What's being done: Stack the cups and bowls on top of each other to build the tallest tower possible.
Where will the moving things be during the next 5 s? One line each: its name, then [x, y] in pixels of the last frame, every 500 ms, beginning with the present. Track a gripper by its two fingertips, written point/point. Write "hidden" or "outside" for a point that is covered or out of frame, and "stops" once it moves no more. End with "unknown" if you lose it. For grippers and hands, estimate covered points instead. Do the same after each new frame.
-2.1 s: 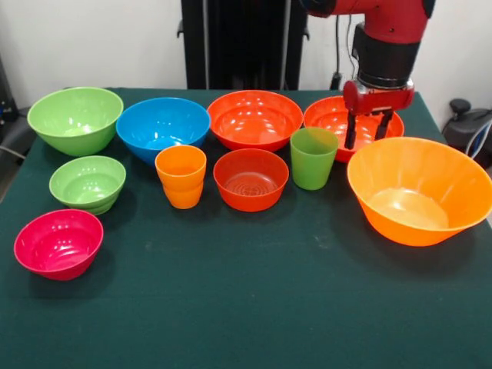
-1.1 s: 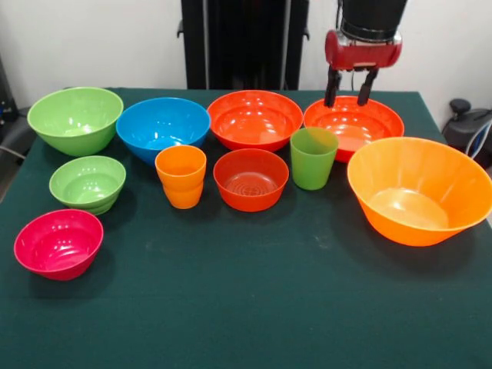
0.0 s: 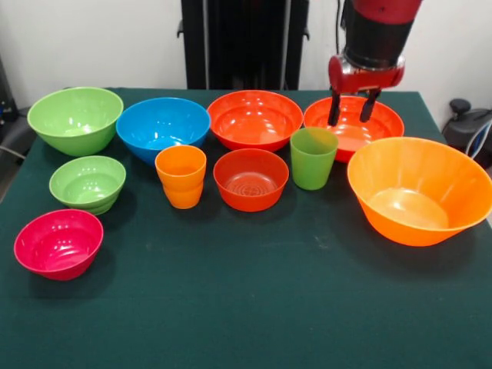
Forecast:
green plastic cup: [314, 158] [321, 155] [328, 149] [318, 156] [323, 151] [338, 123] [345, 98] [350, 90] [356, 88] [371, 96] [382, 112]
shallow red bowl: [354, 128] [356, 126] [372, 119] [385, 133] [386, 133] [387, 134] [395, 121] [401, 118] [408, 116] [424, 119] [437, 126]
large orange bowl: [420, 191] [420, 191] [420, 191] [422, 209] stops
gripper: [363, 121]/[340, 124] [354, 149]/[333, 154] [353, 157]/[333, 162] [338, 161]/[336, 162] [341, 160]/[339, 160] [355, 131]/[355, 131] [364, 104]/[364, 104] [367, 98]/[367, 98] [373, 96]/[373, 96] [391, 101]/[391, 101] [400, 117]/[400, 117]

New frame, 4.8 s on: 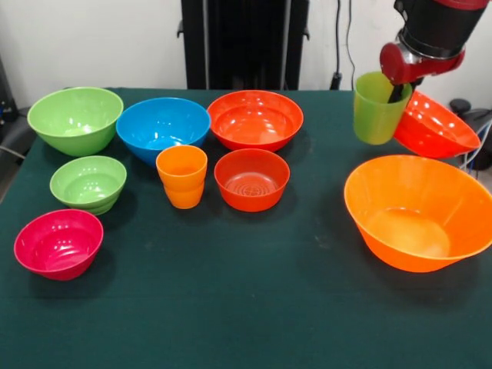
green plastic cup: [381, 107] [384, 119] [385, 131] [383, 139] [382, 142] [382, 143] hidden hidden [394, 171] [399, 177] [391, 175]
shallow red bowl: [434, 125] [440, 127] [446, 138] [448, 147] [448, 148] [447, 148] [435, 150] [428, 156] [444, 176] [460, 190] [455, 185]
large orange bowl: [420, 212] [420, 212] [416, 201] [404, 178] [393, 167] [392, 166] [392, 166] [388, 170] [386, 181] [371, 190] [347, 200]
gripper: [398, 112]/[398, 112] [401, 121]/[401, 121] [401, 133]/[401, 133] [401, 142]/[401, 142] [398, 144]/[398, 144] [397, 145]/[397, 145] [387, 149]/[387, 149] [374, 157]/[374, 157] [393, 171]/[393, 171] [420, 184]/[420, 184] [416, 176]/[416, 176]

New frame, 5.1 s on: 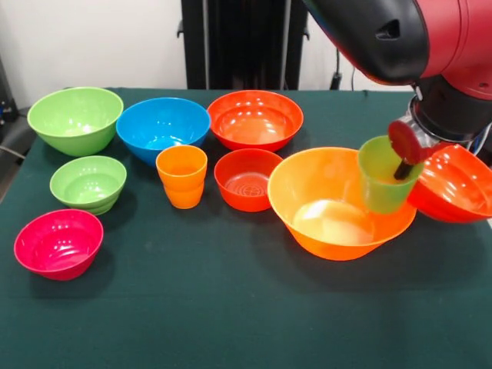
green plastic cup: [389, 174] [381, 175] [354, 138] [288, 67] [234, 15] [294, 21] [371, 44] [394, 55] [358, 62] [309, 78] [304, 91]
shallow red bowl: [453, 184] [445, 184] [418, 149] [361, 81] [320, 22] [368, 13] [420, 43] [428, 68] [395, 85] [355, 107] [357, 108]
gripper: [410, 176]/[410, 176] [399, 178]/[399, 178] [378, 146]/[378, 146] [320, 78]/[320, 78] [268, 11]/[268, 11] [305, 6]/[305, 6] [392, 40]/[392, 40] [414, 56]/[414, 56] [374, 65]/[374, 65] [323, 84]/[323, 84] [319, 98]/[319, 98]

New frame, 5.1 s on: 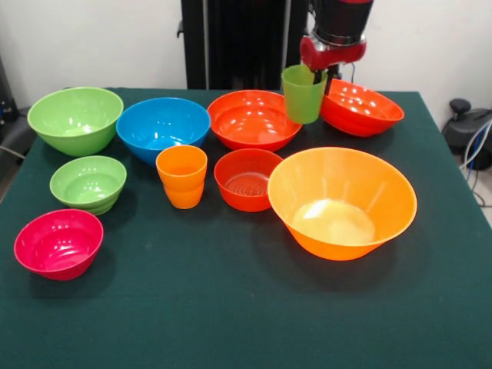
green plastic cup: [304, 94] [324, 83] [335, 81] [342, 89] [344, 92] [343, 92] [342, 93] [340, 94] [339, 94] [332, 97] [320, 99]
shallow red bowl: [359, 108] [375, 99] [382, 91] [388, 83] [389, 75] [389, 75] [388, 74] [387, 74] [385, 74] [379, 79] [369, 88]
gripper: [323, 98]/[323, 98] [342, 86]/[342, 86] [352, 79]/[352, 79] [358, 91]/[358, 91] [357, 94]/[357, 94] [357, 94]/[357, 94] [360, 94]/[348, 100] [356, 98]/[342, 105] [356, 98]/[341, 105] [356, 101]/[339, 107] [344, 96]/[326, 102]

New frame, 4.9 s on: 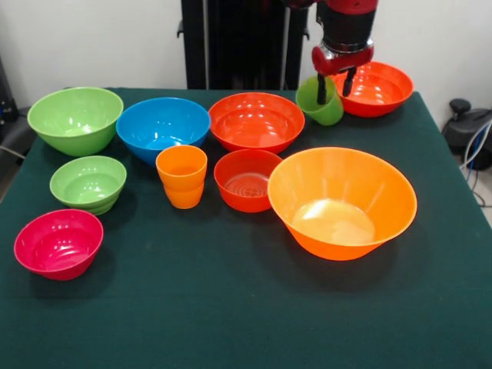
green plastic cup: [320, 100] [322, 98] [334, 101] [335, 101] [346, 98] [357, 109] [352, 132] [351, 164] [349, 181] [344, 184] [343, 185]
gripper: [344, 96]/[326, 102] [344, 97]/[344, 97] [350, 97]/[350, 97] [354, 96]/[354, 96] [369, 96]/[369, 96] [379, 111]/[379, 111] [373, 140]/[373, 140] [373, 174]/[373, 174] [372, 182]/[372, 182] [364, 185]/[364, 185] [365, 186]/[365, 186]

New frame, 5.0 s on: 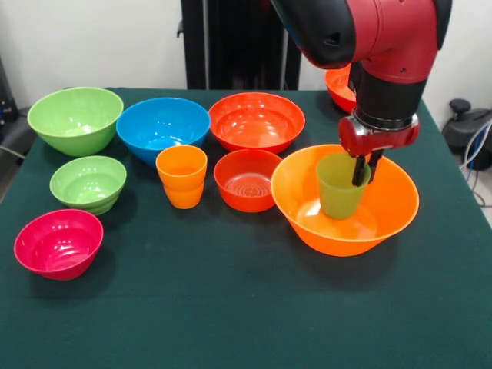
green plastic cup: [343, 184] [346, 187] [351, 191] [356, 195] [355, 192] [355, 180] [347, 170] [319, 173] [314, 173] [327, 170] [338, 169]
gripper: [365, 185]/[365, 185] [369, 189]/[369, 189] [375, 197]/[375, 197] [382, 201]/[382, 201] [379, 201]/[379, 201] [378, 182]/[378, 182] [372, 169]/[372, 169] [347, 175]/[347, 175] [333, 173]/[333, 173] [344, 169]/[344, 169] [360, 168]/[360, 168]

